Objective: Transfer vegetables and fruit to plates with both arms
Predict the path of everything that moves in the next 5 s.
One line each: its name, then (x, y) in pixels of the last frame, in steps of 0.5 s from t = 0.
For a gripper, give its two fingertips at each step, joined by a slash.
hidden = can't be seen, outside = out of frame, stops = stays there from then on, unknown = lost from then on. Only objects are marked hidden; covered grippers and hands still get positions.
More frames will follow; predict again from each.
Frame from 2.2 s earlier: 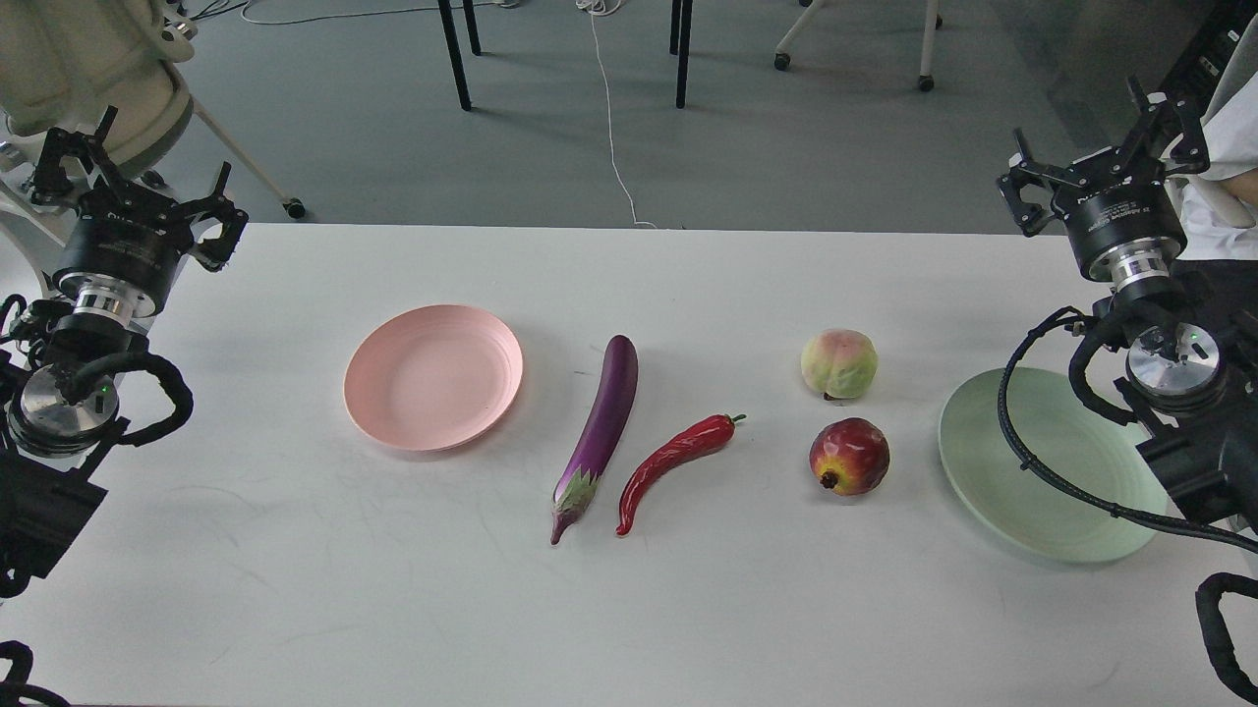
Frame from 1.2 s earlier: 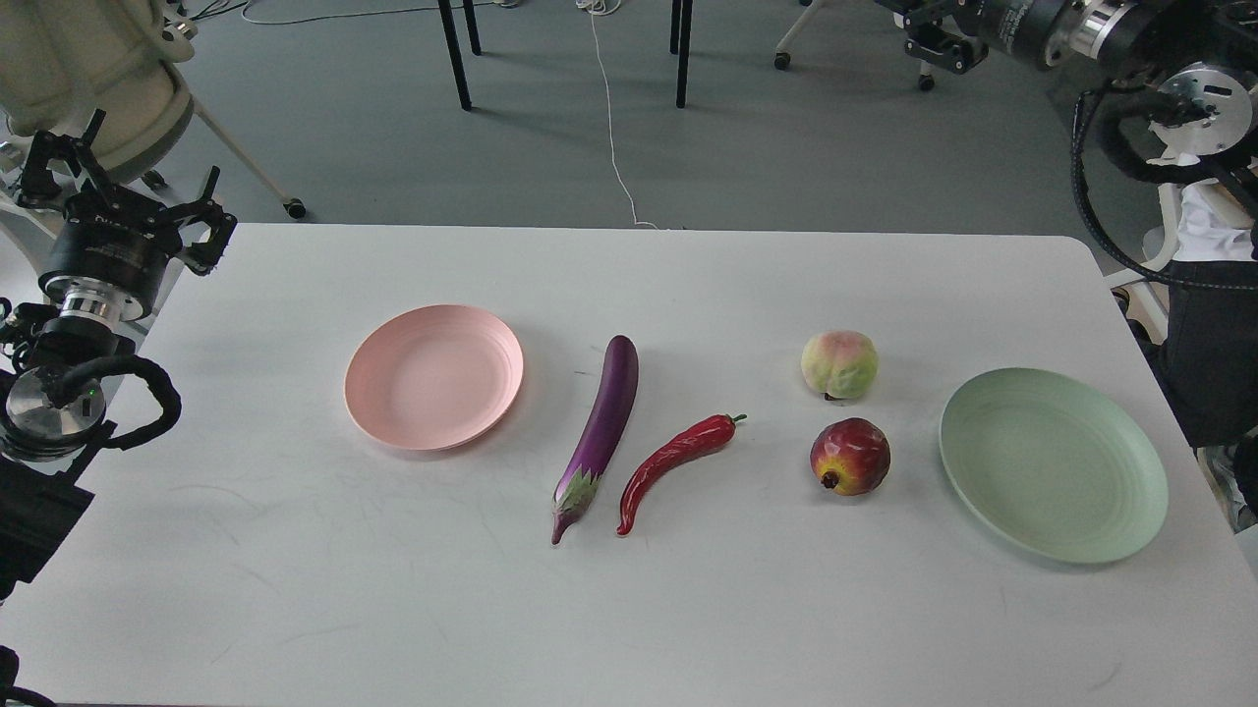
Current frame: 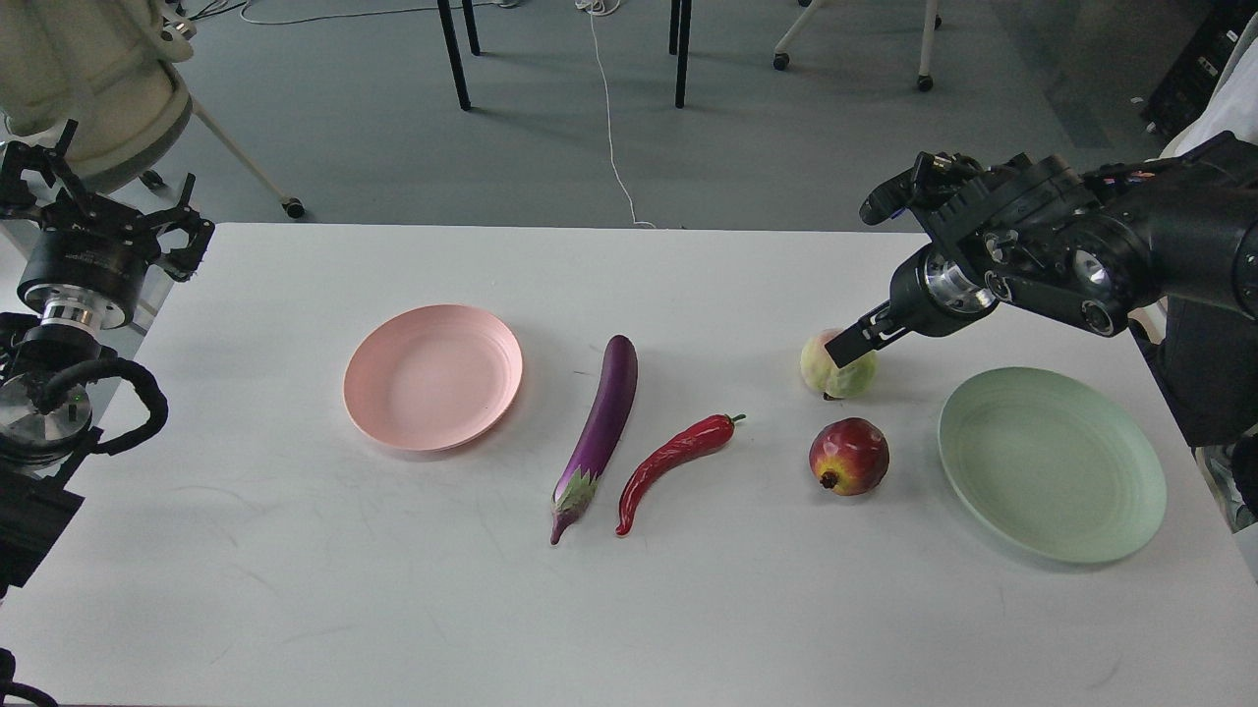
green-pink peach: (839, 365) (839, 365) (837, 365) (834, 364) (911, 384) (1045, 422) (1100, 453) (1090, 460) stops
robot's right gripper: (835, 355)/(899, 320) (831, 367)/(893, 332) (817, 365)/(877, 337) (822, 381)/(860, 363) (882, 336)/(920, 321) (1074, 411)/(1119, 398) (1071, 460)/(1145, 439) (1051, 397)/(1127, 376) (882, 389)/(941, 347) (824, 452)/(873, 405) (821, 471)/(862, 433)

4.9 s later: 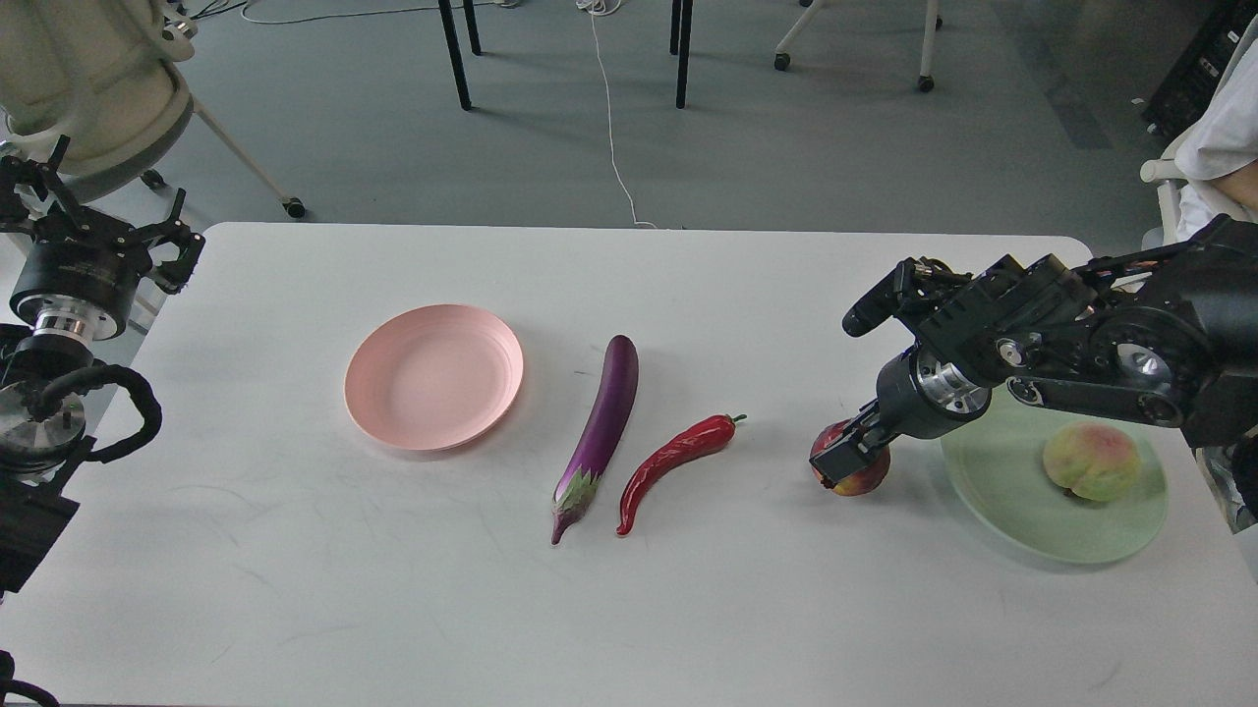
red pomegranate: (849, 456) (845, 448) (1023, 413) (1024, 446) (997, 401) (1038, 397) (1031, 403) stops
robot's left gripper: (68, 143)/(176, 187) (66, 143)/(174, 188) (64, 140)/(173, 185) (61, 136)/(170, 182) (63, 129)/(172, 176) (139, 66)/(233, 142) (435, 67)/(441, 149) (624, 281)/(567, 267) (661, 408)/(616, 355) (628, 445)/(592, 402) (616, 447)/(593, 420)
robot's right gripper: (818, 468)/(862, 425) (826, 445)/(855, 417) (996, 420)/(1034, 397) (992, 457)/(1049, 425) (972, 416)/(1036, 387) (929, 226)/(978, 262) (1005, 85)/(975, 176) (1173, 149)/(1086, 226) outside/(1196, 303) outside/(1198, 303) outside/(1208, 297)

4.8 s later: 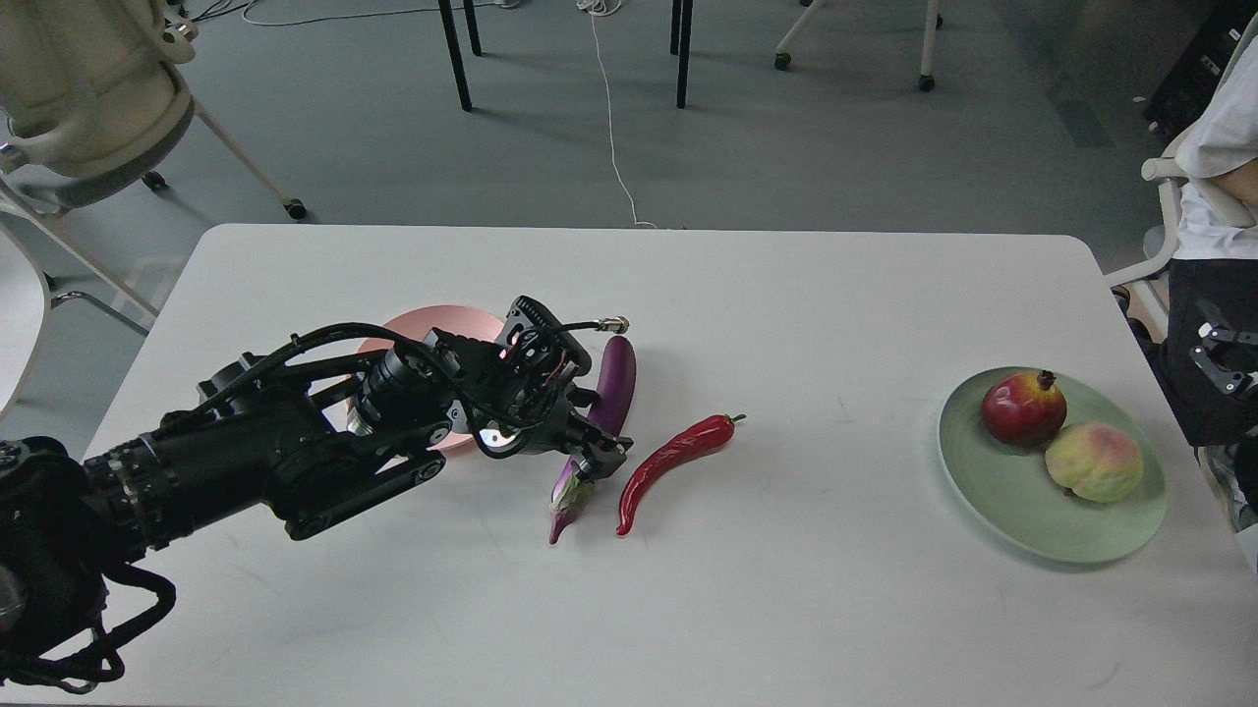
purple eggplant: (598, 432) (599, 429) (513, 350) (432, 367) (425, 380) stops
red chili pepper: (672, 458) (672, 458) (672, 458) (672, 458) (672, 458) (672, 458) (672, 458) (672, 458) (666, 451) (492, 333) (407, 331)
robot's left gripper: (622, 453)/(590, 415) (609, 435)/(603, 427) (562, 345)/(553, 336) (421, 381)/(406, 371) (455, 376)/(406, 346) (581, 366)/(536, 322) (685, 444)/(649, 393) (659, 487)/(636, 448) (653, 466)/(649, 459) (485, 344)/(479, 338) (387, 346)/(376, 338)
robot's right gripper: outside/(1207, 299) outside/(1210, 295) outside/(1222, 286) outside/(1217, 279) outside/(1218, 276) outside/(1223, 276) outside/(1229, 275) outside/(1229, 274) outside/(1241, 263) stops

